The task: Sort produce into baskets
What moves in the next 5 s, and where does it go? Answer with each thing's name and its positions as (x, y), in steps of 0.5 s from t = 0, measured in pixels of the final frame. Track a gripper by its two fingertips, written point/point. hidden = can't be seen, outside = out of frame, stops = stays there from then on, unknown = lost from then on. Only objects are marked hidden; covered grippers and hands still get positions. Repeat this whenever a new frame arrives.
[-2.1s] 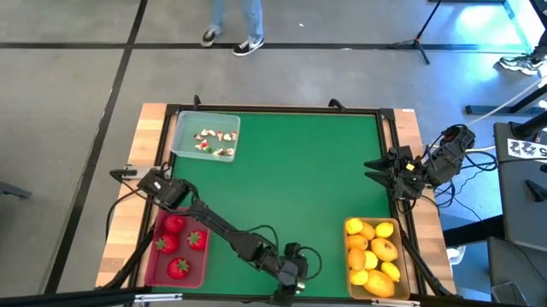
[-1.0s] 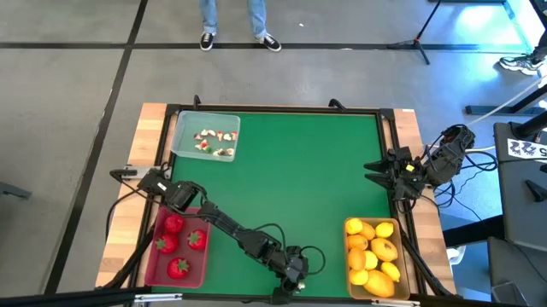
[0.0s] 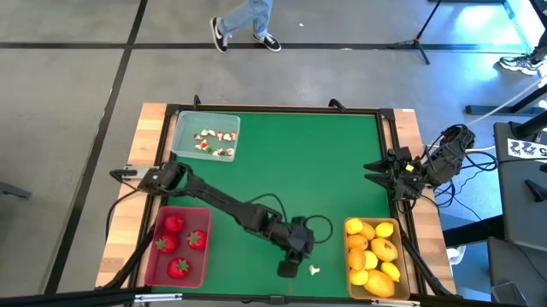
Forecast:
white food scrap: (314, 270) (314, 270) (314, 270) (314, 270) (314, 271) (315, 272) (315, 272) (317, 269) (311, 248) (275, 193) (239, 153)
robot's left gripper: (311, 257)/(310, 261) (306, 271)/(304, 275) (311, 263)/(306, 276) (314, 266)/(310, 279) (318, 263)/(316, 276) (318, 266)/(316, 278) (317, 266)/(315, 278) (316, 269)/(315, 275) (315, 254)/(315, 259) (276, 191)/(277, 197) (224, 142)/(227, 146)

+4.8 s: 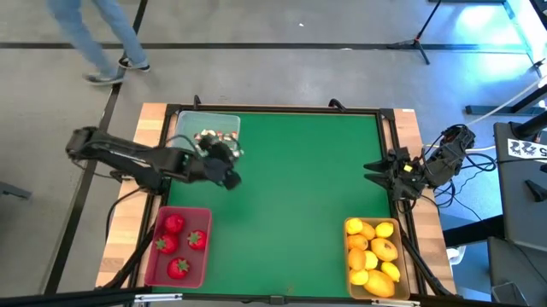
white food scrap: (239, 153) hidden hidden (215, 140) stops
robot's left gripper: (239, 154)/(241, 159) (211, 140)/(218, 145) (246, 168)/(249, 180) (261, 210)/(261, 224) (259, 204)/(259, 220) stops
robot's right gripper: (364, 176)/(364, 167) (364, 174)/(364, 165) (364, 175)/(364, 165) (360, 188)/(359, 178) (327, 232)/(326, 219) (302, 275)/(302, 273) (298, 286)/(298, 286) (295, 297)/(295, 297) (290, 297)/(290, 297) (290, 294)/(290, 294) (288, 286)/(288, 286)

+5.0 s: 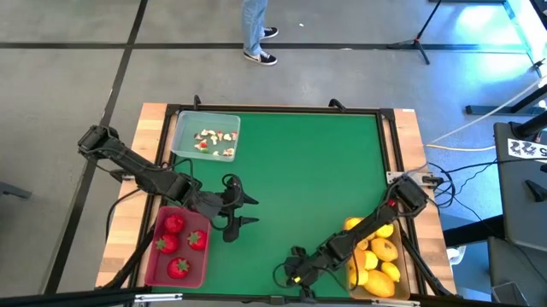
robot's left gripper: (259, 204)/(259, 220) (259, 204)/(259, 220) (254, 202)/(255, 217) (251, 189)/(255, 204) (248, 193)/(251, 207) (260, 205)/(262, 219) (261, 216)/(262, 229) (262, 218)/(263, 228) (262, 220)/(262, 225) (256, 196)/(257, 199) (227, 143)/(229, 145)
robot's right gripper: (288, 286)/(288, 286) (273, 258)/(273, 258) (261, 220)/(261, 220) (284, 196)/(284, 195) (333, 172)/(333, 172) (360, 166)/(360, 165) (356, 171)/(356, 171) stops

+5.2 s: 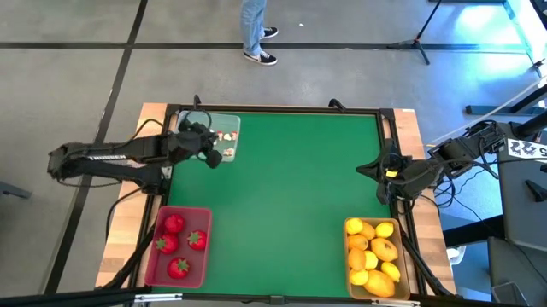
robot's left gripper: (218, 135)/(220, 137) (207, 128)/(211, 131) (205, 131)/(214, 137) (210, 134)/(218, 139) (200, 138)/(196, 150) (193, 157)/(184, 169) (211, 179)/(203, 191) (206, 197)/(196, 209) (206, 199)/(196, 210) (211, 205)/(203, 216) (213, 208)/(206, 219)
robot's right gripper: (356, 170)/(357, 170) (357, 170)/(357, 170) (357, 169)/(357, 169) (372, 152)/(372, 152) (394, 164)/(394, 164) (391, 177)/(390, 177) (372, 190)/(372, 190) (364, 195)/(364, 195) (350, 191)/(350, 190) (353, 204)/(353, 204) (351, 203)/(351, 203)

